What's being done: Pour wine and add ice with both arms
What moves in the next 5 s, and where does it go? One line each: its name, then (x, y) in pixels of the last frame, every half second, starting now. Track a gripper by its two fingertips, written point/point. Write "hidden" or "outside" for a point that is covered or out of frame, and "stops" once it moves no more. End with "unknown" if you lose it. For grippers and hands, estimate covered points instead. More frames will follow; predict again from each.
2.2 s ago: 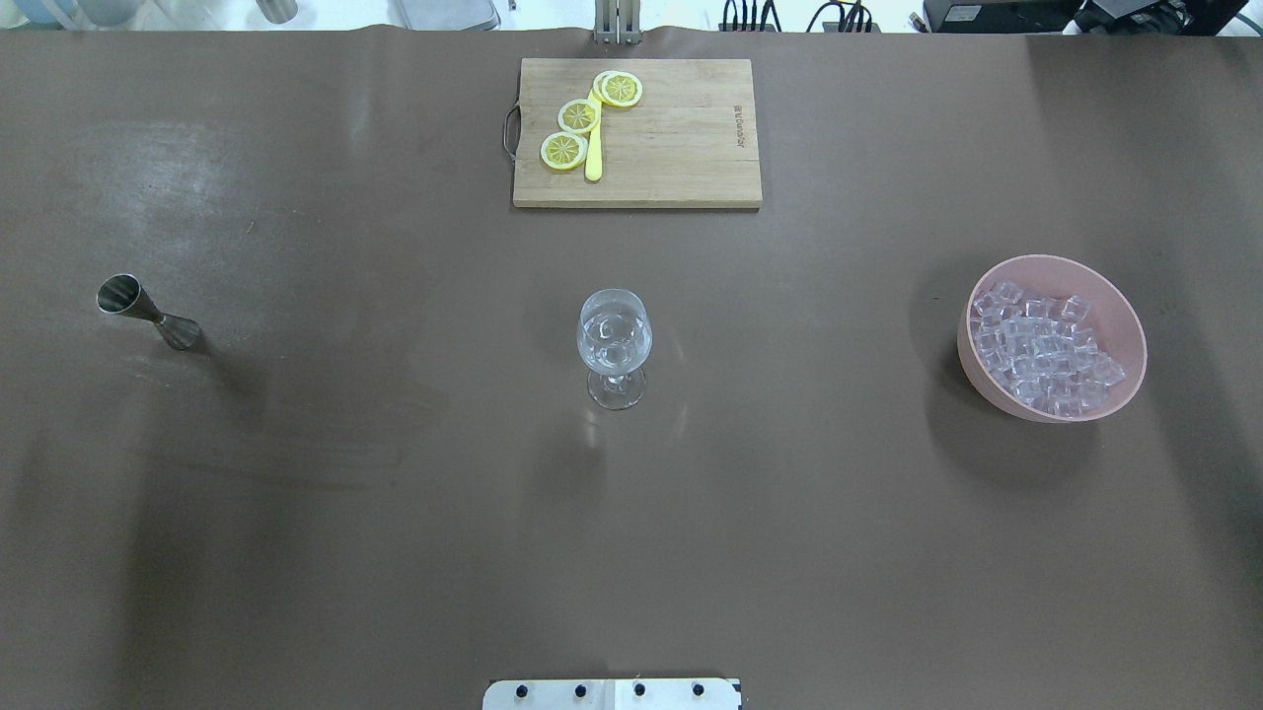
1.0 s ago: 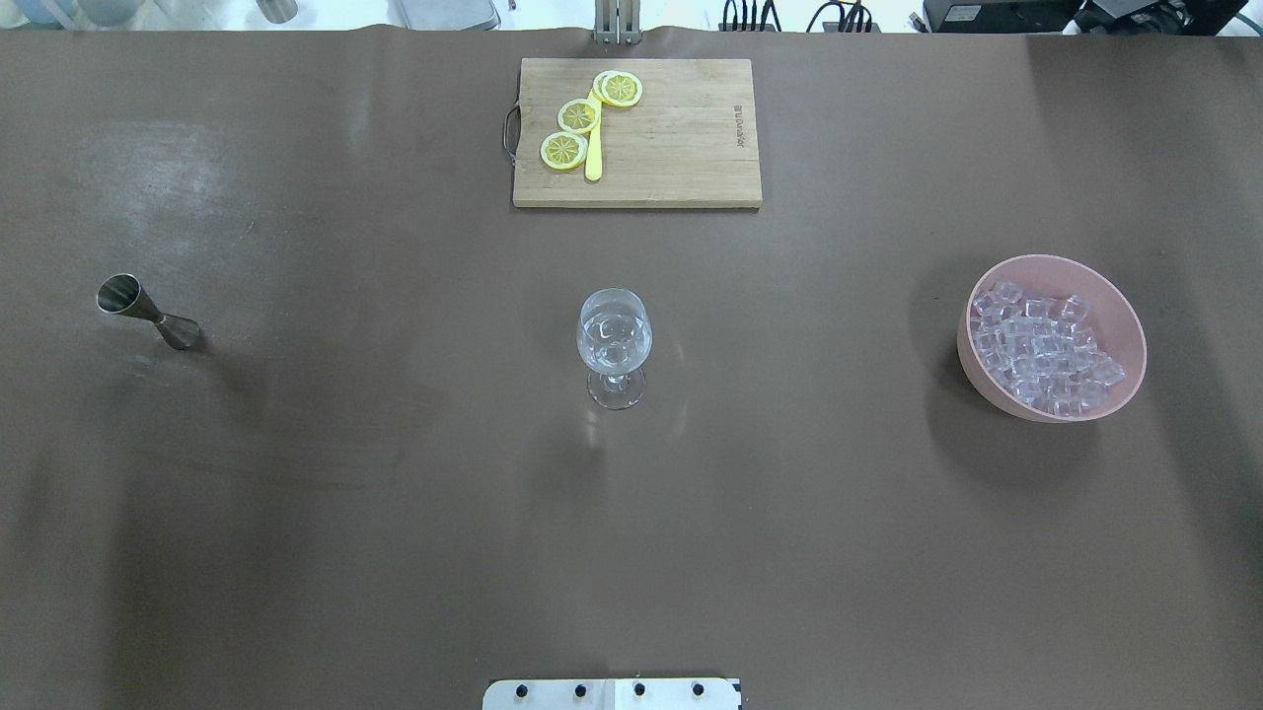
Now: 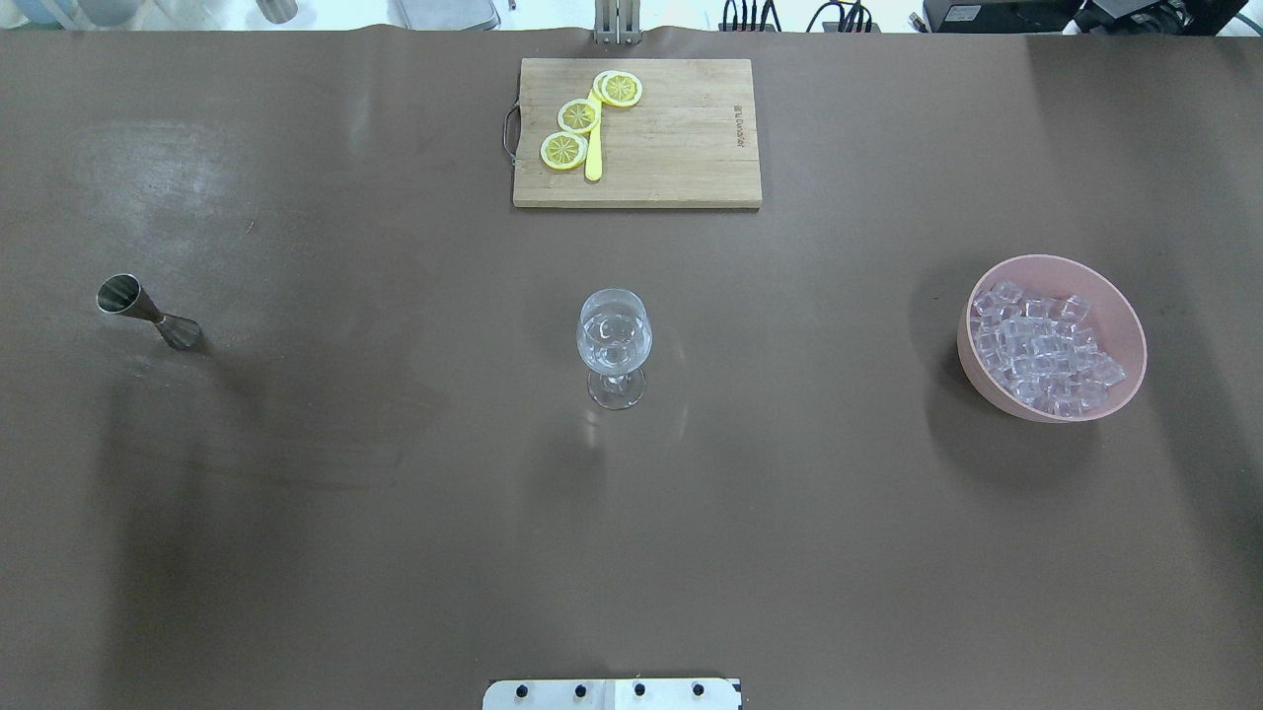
robot's left gripper: outside outside outside outside outside/(39, 349) (38, 340)/(79, 366) (84, 348)/(129, 378) (95, 318)/(148, 350) (95, 302)/(154, 334) (134, 314)/(190, 347) (138, 302)/(195, 333)

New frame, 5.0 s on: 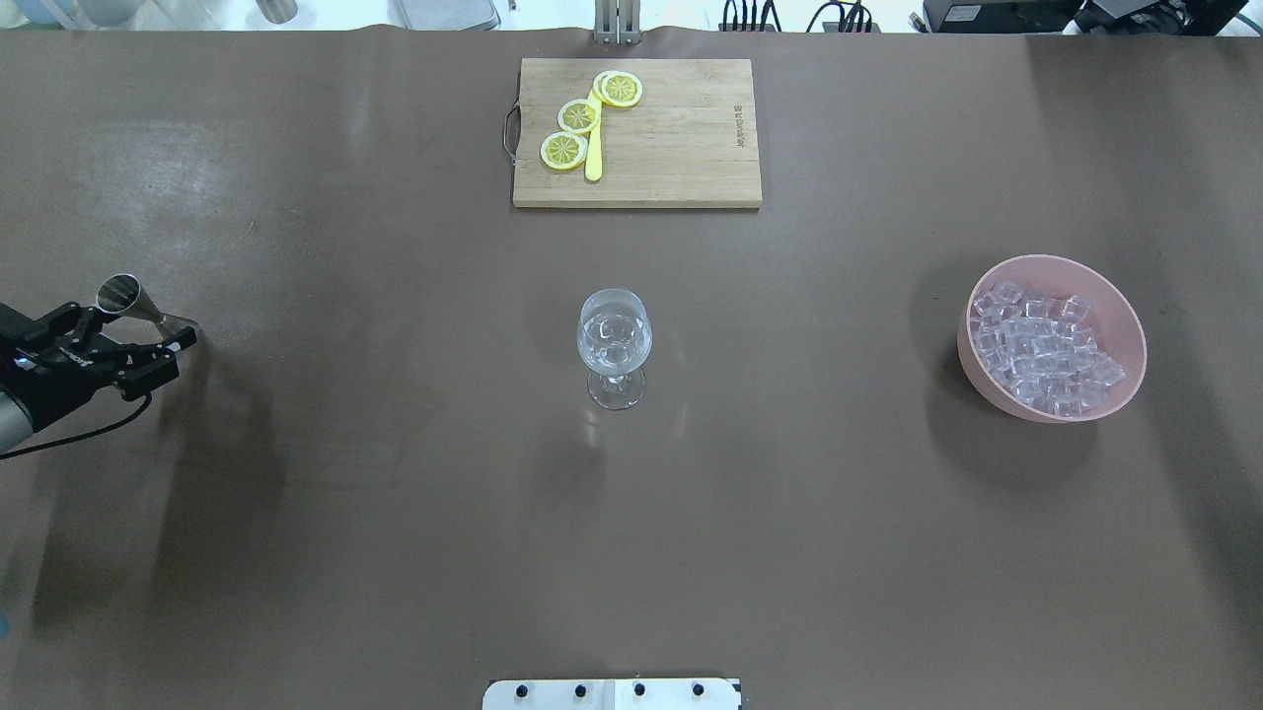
steel jigger: (150, 314) (150, 314) (151, 315) (154, 316) (157, 316) (164, 313) (184, 317) (171, 308) (222, 312) (333, 312) (444, 313)
robot's left gripper: (138, 301)/(195, 332) (137, 300)/(196, 330) (144, 298)/(202, 327) (157, 300)/(199, 322) (171, 305)/(189, 314) (182, 303)/(195, 310) (220, 312)/(231, 321) (195, 296)/(207, 307) (251, 313)/(261, 325) (388, 312)/(398, 326) (477, 318)/(486, 334)

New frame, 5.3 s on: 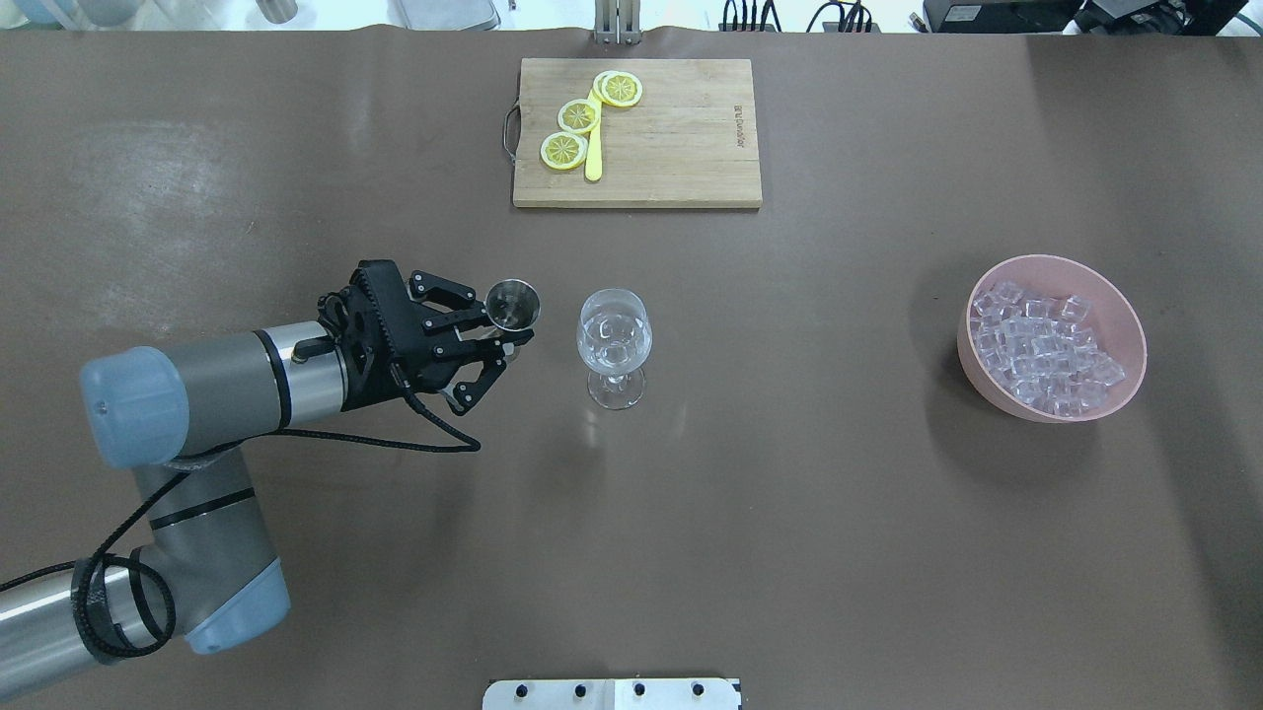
steel jigger: (513, 314) (549, 291) (574, 271) (574, 259) (572, 249) (566, 238) (562, 231) (559, 219) (559, 212) (562, 209) (574, 233)
robot's left gripper: (524, 312)/(532, 331) (562, 262)/(569, 282) (575, 251)/(582, 272) (583, 227)/(588, 248) (572, 219)/(575, 239) (567, 209)/(569, 229) (565, 203)/(567, 223) (560, 191)/(561, 210) (561, 181)/(560, 200) (564, 181)/(563, 200) (579, 209)/(578, 227)

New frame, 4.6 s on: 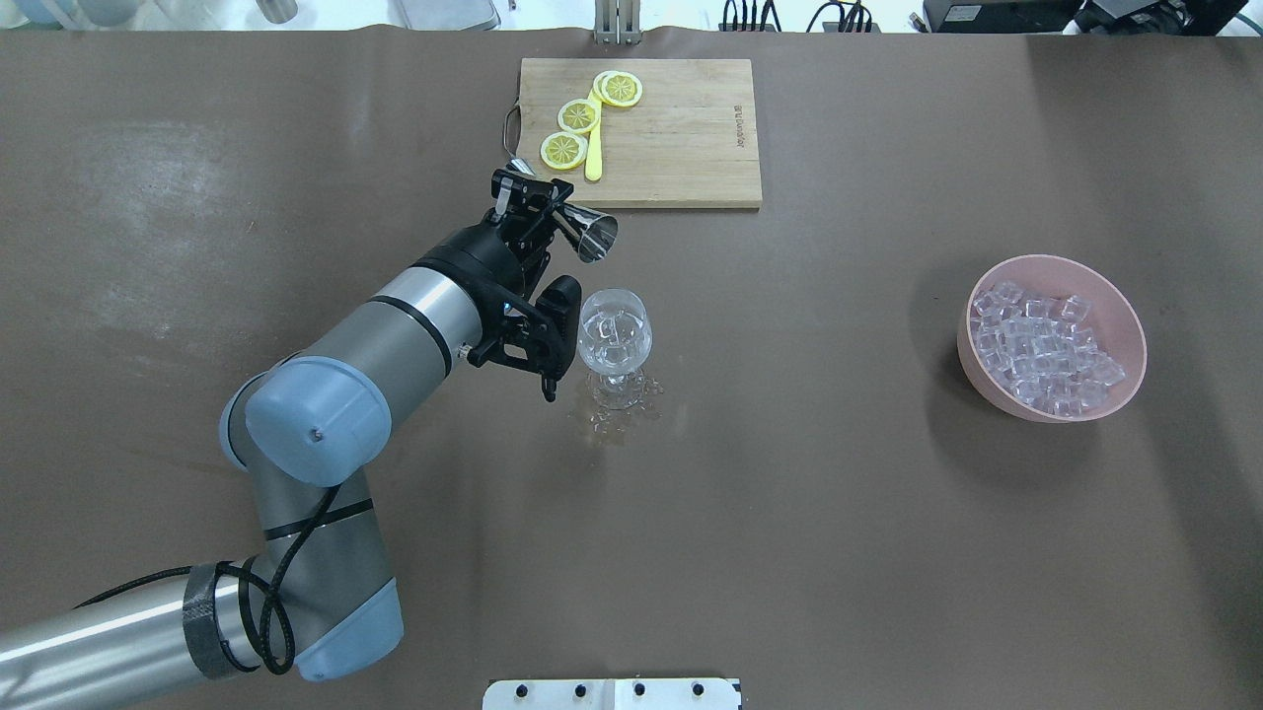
steel jigger: (564, 213) (576, 237) (536, 231) (486, 220) (437, 209) (294, 241) (178, 260) (144, 241) (110, 223) (138, 210) (169, 196)
robot's left gripper: (567, 185)/(566, 203) (580, 211)/(578, 229) (581, 197)/(582, 217) (554, 217)/(564, 237) (443, 207)/(458, 223) (308, 224)/(325, 232) (185, 270)/(201, 277) (121, 263)/(137, 268) (124, 221)/(141, 224) (172, 193)/(188, 195) (187, 193)/(203, 194)

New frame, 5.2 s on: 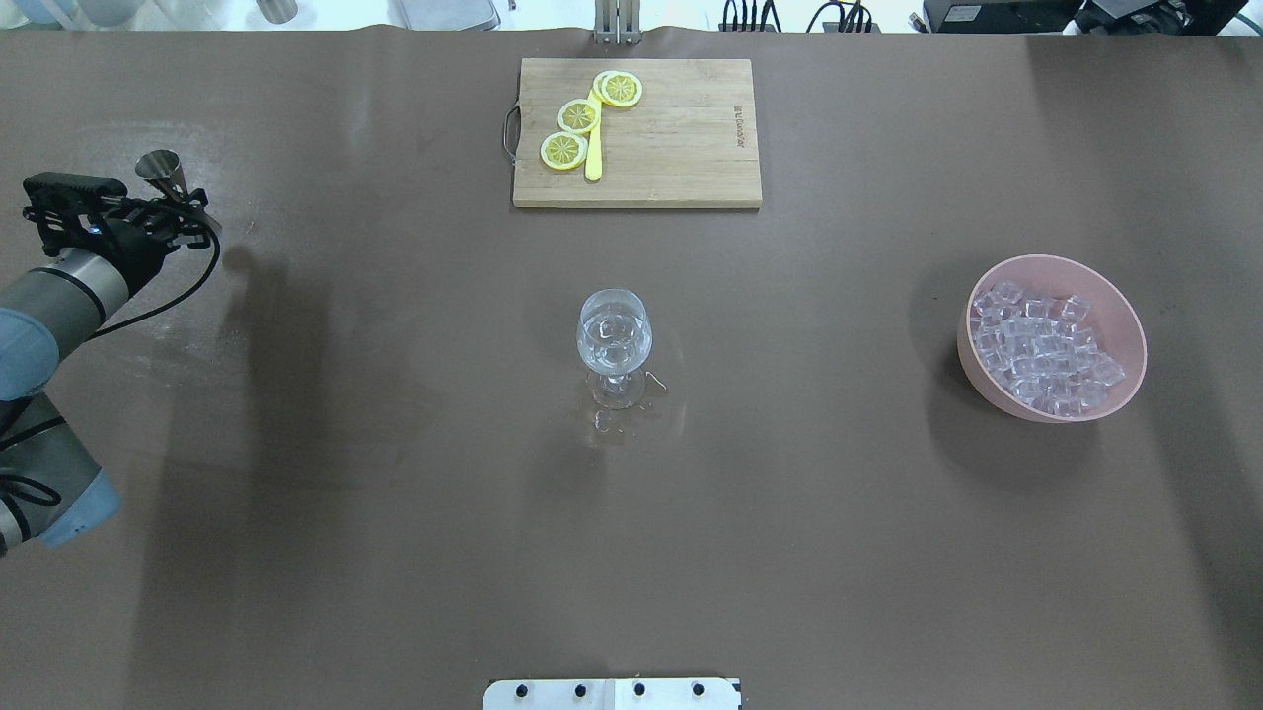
robot's left gripper: (188, 193)/(204, 195) (190, 195)/(206, 197) (192, 199)/(208, 201) (194, 203)/(210, 205) (181, 204)/(222, 209) (156, 212)/(223, 221) (112, 261)/(176, 273) (25, 240)/(82, 241) outside/(48, 209) outside/(54, 194) outside/(33, 155)
robot's right gripper: outside outside outside outside outside outside outside (1246, 256)/outside (1131, 284)/(1202, 270) (1044, 329)/(1115, 312) (1020, 331)/(1089, 313)

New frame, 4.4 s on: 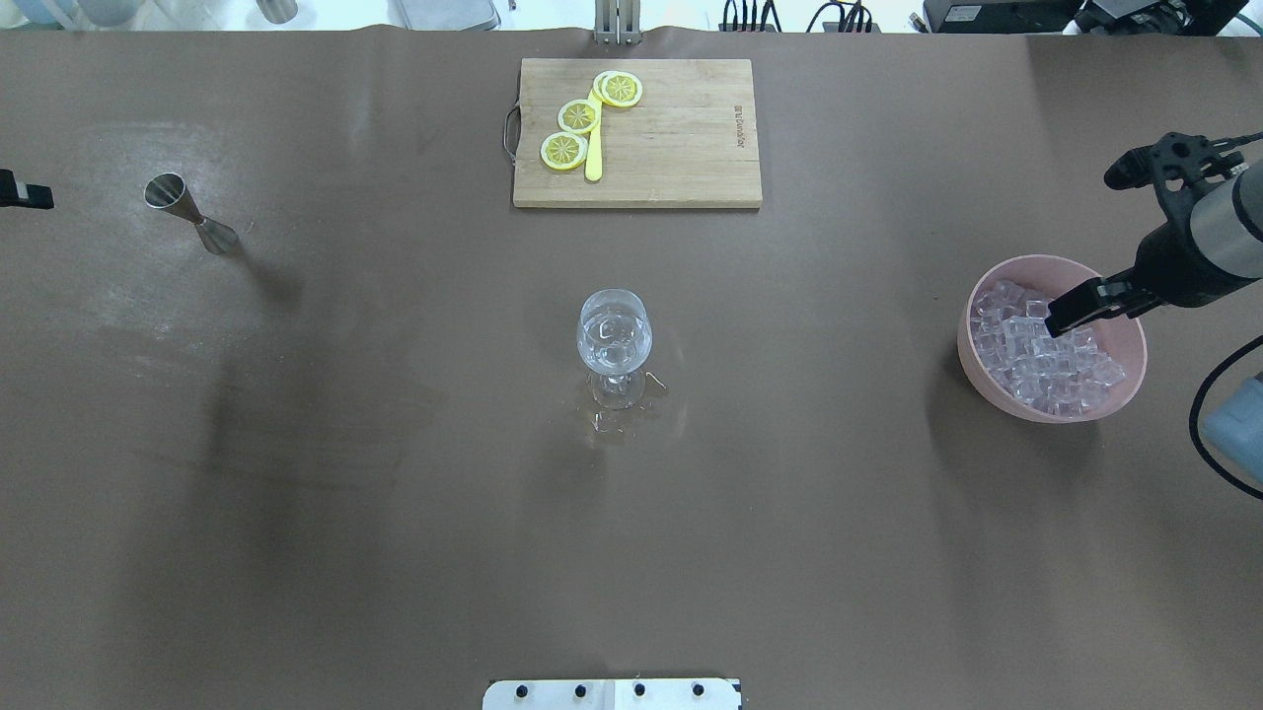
clear ice cube: (1034, 345) (1034, 345) (1034, 345) (1034, 346) (1032, 343) (1016, 316) (886, 281) (752, 287) (618, 292) (614, 332) (614, 339)
robot's left gripper: outside/(51, 197) outside/(42, 158) outside outside outside outside outside outside outside outside outside
robot's right gripper: (1049, 327)/(1120, 310) (1021, 330)/(1090, 312) (1012, 341)/(1078, 323) (1013, 350)/(1070, 334) (1030, 349)/(1050, 344) (1018, 313)/(1039, 309) (850, 277)/(874, 275) (658, 282)/(685, 284) (598, 288)/(624, 291) (588, 296)/(632, 301) (639, 240)/(729, 252)

